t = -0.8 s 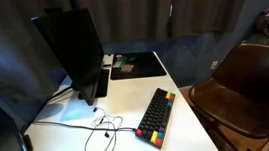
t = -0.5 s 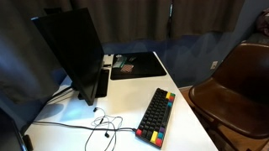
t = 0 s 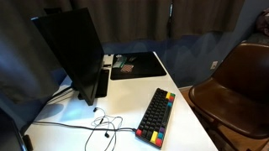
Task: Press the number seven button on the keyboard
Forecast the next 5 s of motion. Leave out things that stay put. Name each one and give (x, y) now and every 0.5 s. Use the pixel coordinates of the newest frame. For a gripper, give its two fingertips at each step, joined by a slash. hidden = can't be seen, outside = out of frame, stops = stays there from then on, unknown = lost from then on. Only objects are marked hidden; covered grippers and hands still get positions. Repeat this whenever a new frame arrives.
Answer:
gripper: outside outside (254, 29)/outside (253, 29)/outside (205, 53)/(223, 65) (170, 78)/(181, 91) (165, 81)/(174, 95) (161, 88)/(169, 101) (156, 97)/(159, 102) (158, 101)/(158, 101) (157, 105)/(157, 105)

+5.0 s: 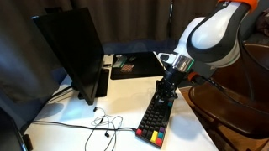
gripper: (157, 105)/(157, 105) (154, 106)/(155, 106) (154, 106)/(154, 106) (154, 106)/(154, 106) (154, 106)/(154, 106) (155, 106)/(155, 106) (155, 107)/(155, 107) (155, 107)/(155, 107) (155, 107)/(155, 107) (153, 105)/(153, 105) (149, 95)/(153, 102)

